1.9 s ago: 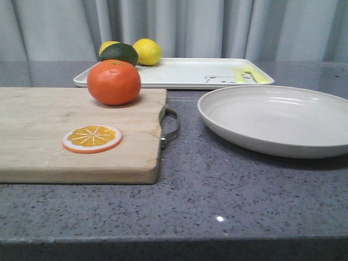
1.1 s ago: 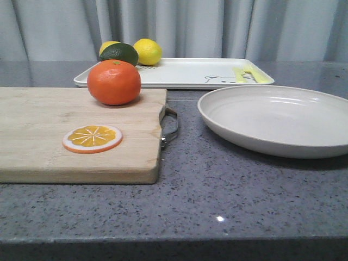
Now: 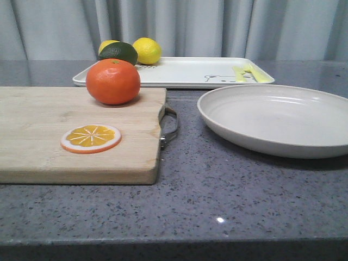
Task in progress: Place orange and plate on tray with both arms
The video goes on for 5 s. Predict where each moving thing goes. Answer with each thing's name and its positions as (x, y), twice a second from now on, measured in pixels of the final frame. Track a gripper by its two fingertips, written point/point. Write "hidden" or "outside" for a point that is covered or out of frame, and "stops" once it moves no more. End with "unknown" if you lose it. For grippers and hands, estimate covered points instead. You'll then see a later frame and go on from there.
whole orange: (114, 82) (114, 82) (114, 82) (114, 82) (114, 82) (114, 82) (114, 82) (114, 82) (112, 82) (146, 62) (227, 72)
robot's left gripper: outside outside outside outside outside outside/(19, 17) (80, 46)/(117, 37) (97, 72)/(133, 65) (99, 81)/(130, 75) (115, 66)/(145, 60) (228, 62)/(266, 57)

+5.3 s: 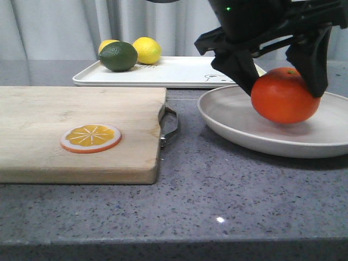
whole orange: (285, 95) (283, 97) (283, 100) (283, 104) stops
robot's left gripper: (265, 91)/(308, 88) (262, 92)/(308, 90) (262, 86)/(309, 84) (259, 36)/(290, 30) outside outside outside outside outside outside outside
robot's right gripper: outside outside outside outside outside outside outside outside outside outside (345, 100)/outside

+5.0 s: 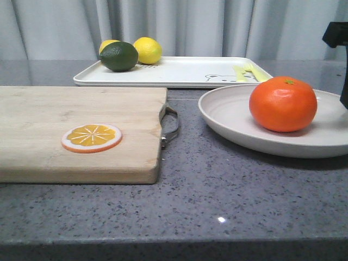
whole orange: (283, 104) (284, 104) (270, 96) (242, 66) (206, 21) (184, 36) (183, 44) (181, 52) (176, 58) (172, 61) (172, 61)
round white plate: (284, 120) (285, 120) (275, 110) (247, 79) (208, 33) (185, 45) (184, 52) (182, 58) (180, 64) (179, 67) (179, 67)
robot's right gripper: (345, 100)/outside outside (343, 107)/(347, 107) (303, 33)/(306, 34) (258, 27)/(260, 28) (231, 40)/(233, 40) (228, 51)/(229, 52) (226, 57)/(228, 58) (223, 56)/(230, 59) (230, 38)/(238, 40) outside

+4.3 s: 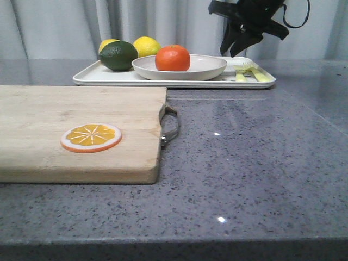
robot's right gripper: (223, 49)/(232, 52) (250, 18)/(250, 18) outside outside outside outside outside stops

